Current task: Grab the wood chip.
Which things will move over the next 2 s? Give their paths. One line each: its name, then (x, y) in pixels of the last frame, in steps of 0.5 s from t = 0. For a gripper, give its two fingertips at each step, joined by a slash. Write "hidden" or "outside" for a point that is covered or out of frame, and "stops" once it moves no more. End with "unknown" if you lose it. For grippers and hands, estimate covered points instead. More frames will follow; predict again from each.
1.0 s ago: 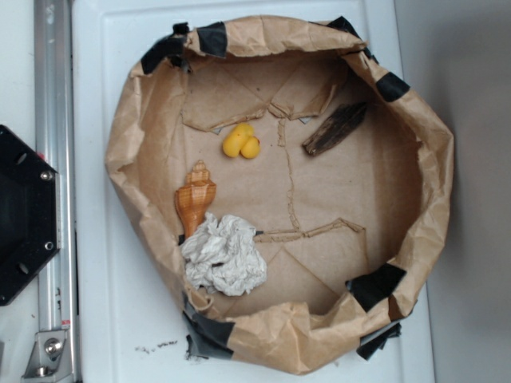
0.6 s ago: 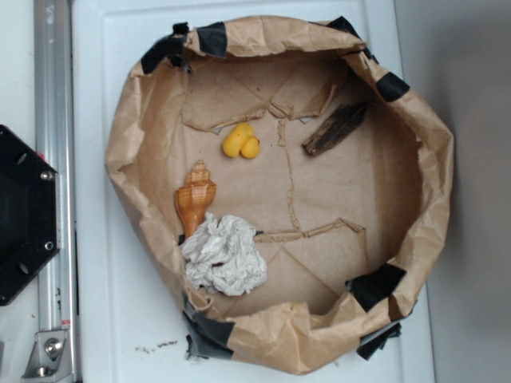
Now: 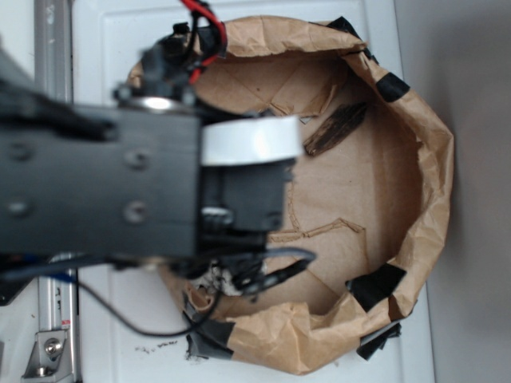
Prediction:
black robot gripper: (217, 132)/(217, 217) (291, 107)/(289, 188) (327, 100)/(320, 167) (325, 100)/(319, 151) (323, 110)/(319, 139)

